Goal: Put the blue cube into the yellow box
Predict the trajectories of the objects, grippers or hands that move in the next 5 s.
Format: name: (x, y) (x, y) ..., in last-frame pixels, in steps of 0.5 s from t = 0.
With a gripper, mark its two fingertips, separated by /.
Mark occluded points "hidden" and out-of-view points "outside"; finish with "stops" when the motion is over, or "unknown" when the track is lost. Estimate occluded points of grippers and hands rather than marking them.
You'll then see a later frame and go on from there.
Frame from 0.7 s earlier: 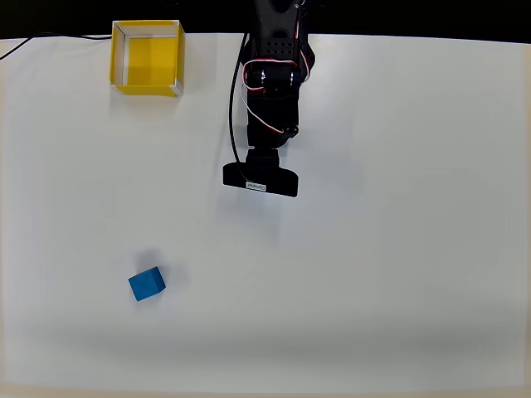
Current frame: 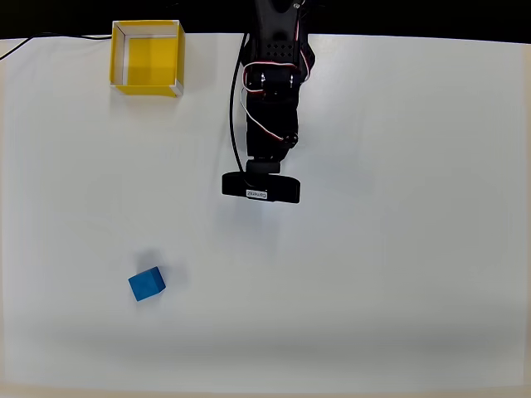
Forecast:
blue block: (147, 284) (147, 284) (147, 284) (147, 284) (147, 284) (146, 283) (145, 282) (142, 287) (125, 260) (94, 174) (92, 98)
black robot gripper: (263, 166)/(268, 166) (215, 202)/(238, 210) (167, 238)/(209, 253) (128, 271)/(183, 292) (125, 289)/(175, 311) (129, 291)/(162, 308) (132, 284)/(159, 297) (129, 286)/(157, 300) (116, 253)/(143, 272) (96, 160)/(115, 188) (105, 84)/(111, 115)

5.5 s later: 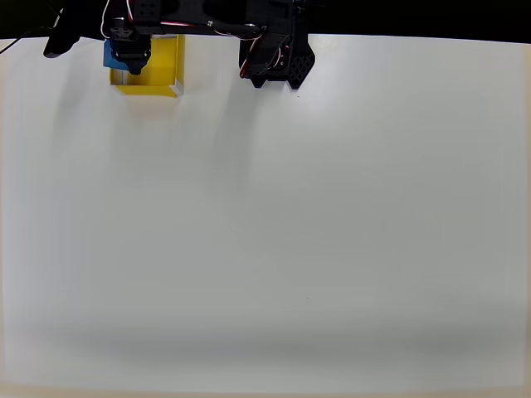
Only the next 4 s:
blue block: (121, 54) (128, 59) (135, 65) (144, 75) stops
black robot gripper: (135, 46)/(135, 75) (142, 49)/(141, 77) (149, 51)/(148, 80) (148, 44)/(148, 81) (142, 37)/(140, 89) (152, 124)/(181, 160) (236, 166)/(257, 174) (260, 166)/(270, 167) (265, 163)/(270, 163)

